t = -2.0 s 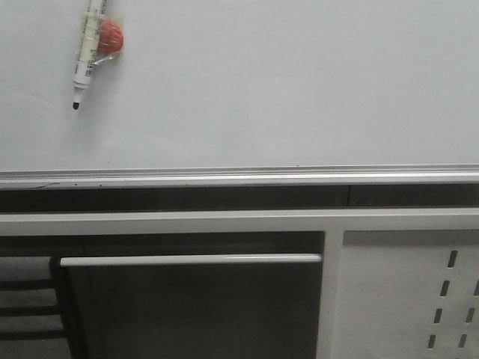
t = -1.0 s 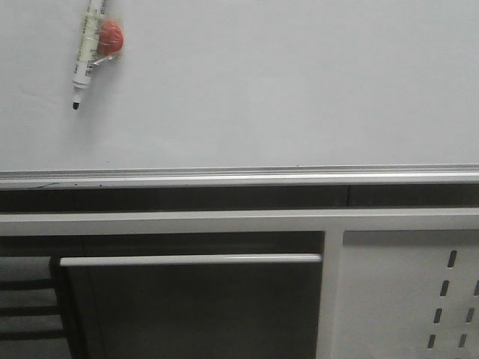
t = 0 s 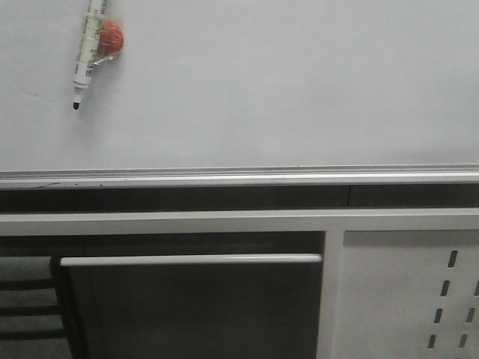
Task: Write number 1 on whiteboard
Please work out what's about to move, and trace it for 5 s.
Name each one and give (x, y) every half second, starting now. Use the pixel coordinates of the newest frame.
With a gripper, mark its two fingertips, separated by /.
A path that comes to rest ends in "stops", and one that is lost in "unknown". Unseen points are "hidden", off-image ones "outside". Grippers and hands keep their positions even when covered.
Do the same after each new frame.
white marker with red magnet: (93, 32) (93, 32) (93, 32) (93, 32) (99, 32) (113, 32) (195, 65) (242, 119) (272, 108) (284, 110) (291, 88)
left gripper: outside outside (28, 0)/(33, 0) (72, 24)/(69, 18) (106, 40)/(100, 30) (122, 42)/(114, 32) (199, 88)/(190, 64) (241, 151)/(233, 122) (272, 138)/(263, 108) (283, 142)/(274, 112) (204, 60)/(225, 46)
right gripper: outside outside outside outside outside outside (457, 24)/(445, 2) outside (332, 25)/(313, 3) (326, 15)/(330, 22) outside

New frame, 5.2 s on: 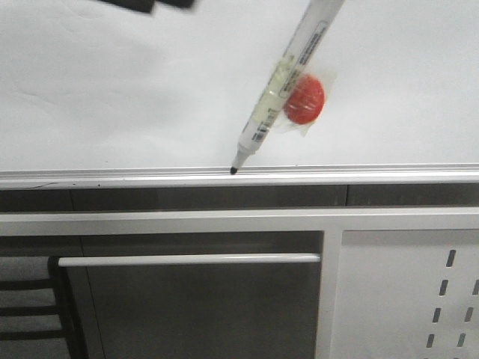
white marker with red magnet: (292, 73) (362, 0) (359, 0) (329, 0) (293, 24) (284, 42) (266, 1) (254, 4) (242, 8) (164, 5) (71, 3)
left gripper: (148, 4)/(190, 2) outside outside outside outside outside outside outside (249, 19)/(239, 0) (176, 12)/(167, 0) (85, 5)/(76, 1)

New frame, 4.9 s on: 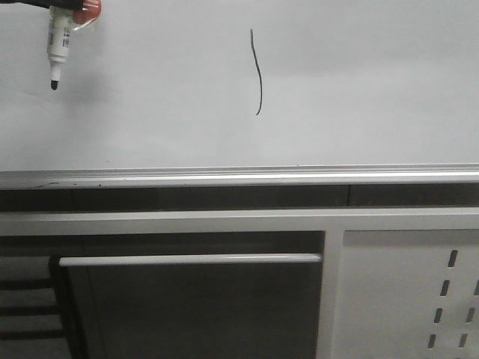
white marker with red magnet: (66, 0) (91, 13) (105, 22) stops
left gripper: (79, 2)/(70, 0) (106, 16)/(97, 6) (121, 24)/(114, 10) outside outside outside outside outside outside outside outside

